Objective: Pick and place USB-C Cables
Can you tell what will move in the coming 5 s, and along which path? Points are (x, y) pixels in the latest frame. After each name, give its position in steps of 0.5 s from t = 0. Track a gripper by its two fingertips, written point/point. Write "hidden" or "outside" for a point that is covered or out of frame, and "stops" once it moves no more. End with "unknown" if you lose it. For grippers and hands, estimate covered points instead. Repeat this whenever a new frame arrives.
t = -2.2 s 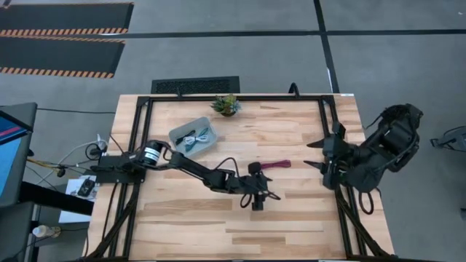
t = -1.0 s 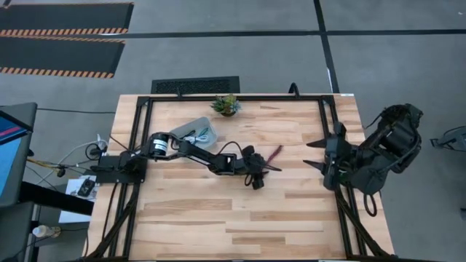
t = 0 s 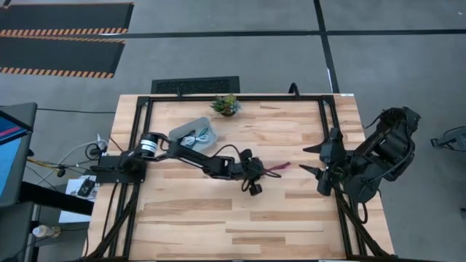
magenta coiled USB-C cable: (275, 168) (251, 158) (226, 148) (211, 141) (215, 143) (215, 143) (215, 144) (213, 143) (208, 139) (203, 135) (196, 137)
robot's left gripper: (265, 172)/(265, 172) (246, 166)/(246, 167) (213, 154)/(213, 154) (205, 152)/(205, 153) (209, 154)/(209, 155) (209, 155)/(209, 155) (208, 153)/(208, 154) (208, 151)/(209, 153) (196, 146)/(199, 154) (181, 146)/(183, 152) (180, 147)/(182, 152)
robot's right gripper: (298, 165)/(303, 149) (301, 161)/(306, 146) (297, 160)/(303, 146) (259, 166)/(265, 155) (222, 153)/(225, 142) (209, 154)/(211, 141) (210, 149)/(210, 142) (210, 144)/(210, 143) (203, 129)/(203, 129) (201, 130)/(201, 130) (195, 130)/(195, 130)

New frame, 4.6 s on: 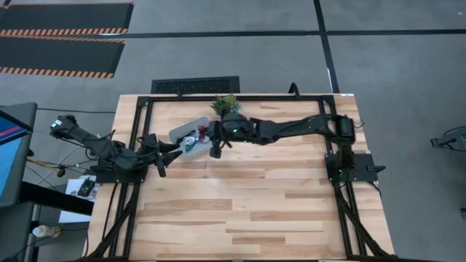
magenta coiled USB-C cable: (202, 134) (194, 138) hidden hidden hidden hidden (194, 139) stops
robot's left gripper: (180, 146)/(182, 151) (179, 147)/(182, 152) (178, 149)/(180, 153) (178, 149)/(180, 153) (177, 148)/(180, 152) (177, 145)/(180, 149) (176, 137)/(179, 143) (171, 141)/(174, 147) (177, 154)/(177, 160) stops
robot's right gripper: (200, 131)/(200, 131) (196, 131)/(196, 131) (196, 130)/(196, 129) (198, 131)/(198, 130) (196, 135)/(196, 130) (198, 133)/(198, 119) (238, 113)/(241, 97) (271, 115)/(277, 102) (273, 123)/(278, 112) (275, 127)/(282, 121) (272, 132)/(279, 127)

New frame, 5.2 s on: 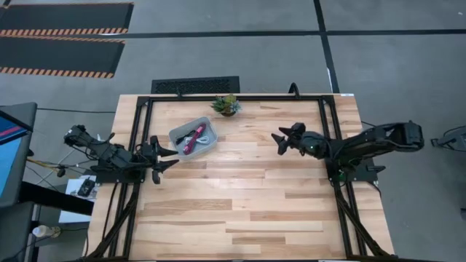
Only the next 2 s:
robot's right gripper: (271, 134)/(279, 129) (271, 139)/(279, 133) (273, 144)/(281, 138) stops

